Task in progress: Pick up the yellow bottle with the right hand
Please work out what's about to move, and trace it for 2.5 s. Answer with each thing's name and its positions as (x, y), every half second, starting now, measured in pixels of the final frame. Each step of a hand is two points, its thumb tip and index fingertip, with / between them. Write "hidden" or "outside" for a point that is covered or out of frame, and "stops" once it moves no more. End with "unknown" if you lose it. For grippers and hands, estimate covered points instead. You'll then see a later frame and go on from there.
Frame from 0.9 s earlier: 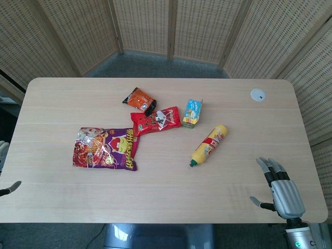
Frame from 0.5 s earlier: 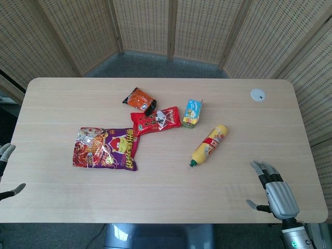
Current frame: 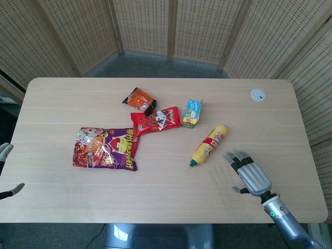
yellow bottle with green cap: (209, 145) (209, 145) (209, 145) (213, 146) (218, 149) (218, 151)
right robot hand: (233, 188)/(224, 156) (227, 164)/(208, 141) (215, 162)/(191, 147) (216, 160)/(200, 154) (219, 161)/(206, 157) (219, 161)/(206, 159)

